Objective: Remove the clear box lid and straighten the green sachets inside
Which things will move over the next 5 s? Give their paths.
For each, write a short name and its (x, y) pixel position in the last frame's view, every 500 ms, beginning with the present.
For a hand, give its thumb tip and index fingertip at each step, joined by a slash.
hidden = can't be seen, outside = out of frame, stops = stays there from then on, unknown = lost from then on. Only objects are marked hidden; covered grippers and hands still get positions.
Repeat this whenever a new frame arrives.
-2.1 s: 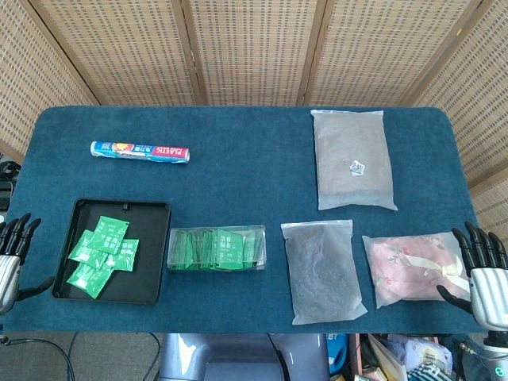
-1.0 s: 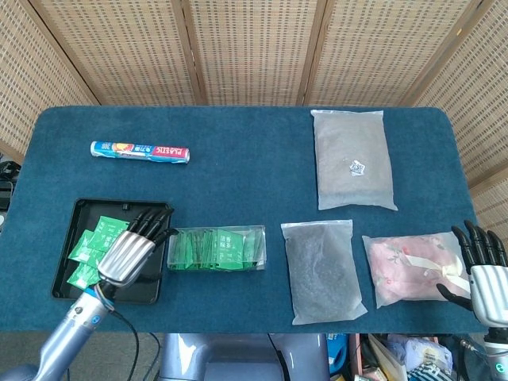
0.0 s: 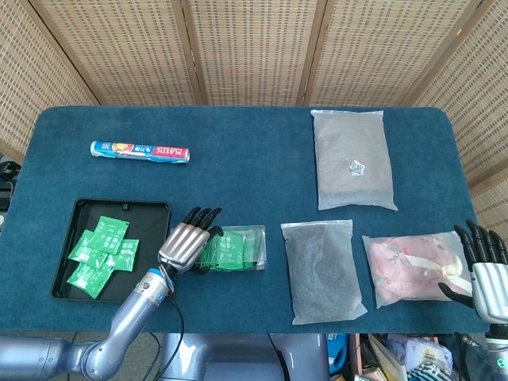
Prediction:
clear plastic box with hinged lid: (216, 248) (216, 248) (217, 247) (217, 247) (217, 247) (217, 247) (217, 246) (217, 242) (216, 240) (215, 238) (214, 233)
left robot hand: (208, 269)/(222, 234) (210, 263)/(221, 236) (211, 259)/(221, 238) (210, 255)/(220, 237) (209, 248)/(217, 233) (211, 240)/(220, 228) (212, 232)/(222, 223) (205, 221)/(215, 203) (199, 217)/(207, 195) (195, 216)/(199, 209) (191, 211)/(197, 193)

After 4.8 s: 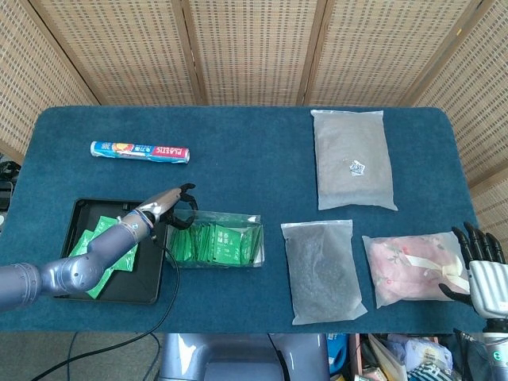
clear plastic box with hinged lid: (214, 239) (213, 226) (212, 222) (211, 219) stops
left robot hand: (194, 217)/(196, 210) (187, 204)/(196, 175) (180, 201)/(185, 168) (175, 198)/(177, 163) (175, 203)/(183, 171) (182, 223)/(199, 202) (181, 235)/(199, 217) (179, 235)/(199, 217) (185, 234)/(205, 218) (190, 236)/(211, 219) (190, 236)/(210, 218)
right robot hand: (439, 285)/(453, 228) (439, 285)/(453, 228) (437, 285)/(451, 229) (437, 286)/(450, 229) (439, 285)/(453, 228) (442, 283)/(458, 226) (447, 282)/(465, 226) (450, 282)/(469, 226) (451, 281)/(470, 225) (453, 280)/(475, 225) (455, 280)/(477, 224)

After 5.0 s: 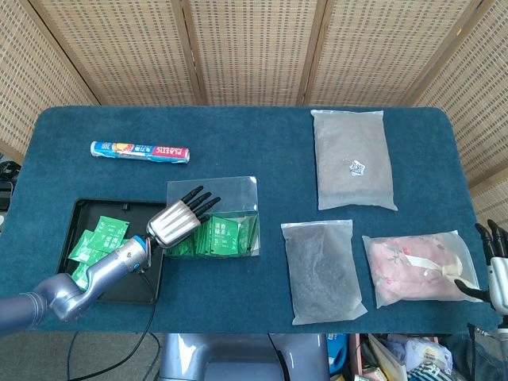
green tea sachet: (225, 236) (225, 236) (225, 236) (226, 236) (226, 236) (226, 236) (226, 236) (226, 236) (225, 236) (214, 237) (210, 236)
left robot hand: (190, 236)/(210, 218) (194, 237)/(213, 221) (198, 237)/(216, 222) (208, 237)/(223, 225) (207, 237)/(222, 224) (206, 236)/(222, 223) (206, 235)/(222, 221) (204, 234)/(220, 221) (201, 236)/(217, 221) (208, 235)/(223, 224) (212, 232)/(221, 227)

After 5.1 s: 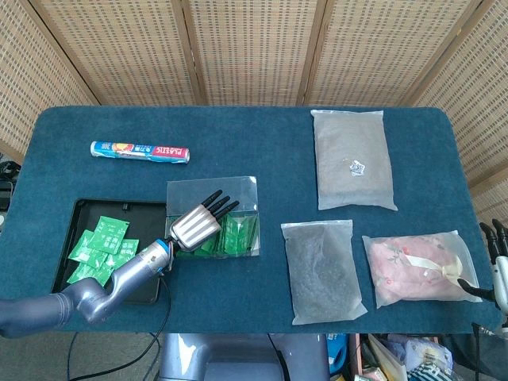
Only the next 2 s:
green tea sachet: (210, 236) (210, 225) (194, 208) (121, 217) (105, 249)
left robot hand: (213, 231)/(220, 227) (203, 219)/(211, 215) (185, 204)/(191, 198) (106, 217)/(113, 208) (68, 236)/(66, 193)

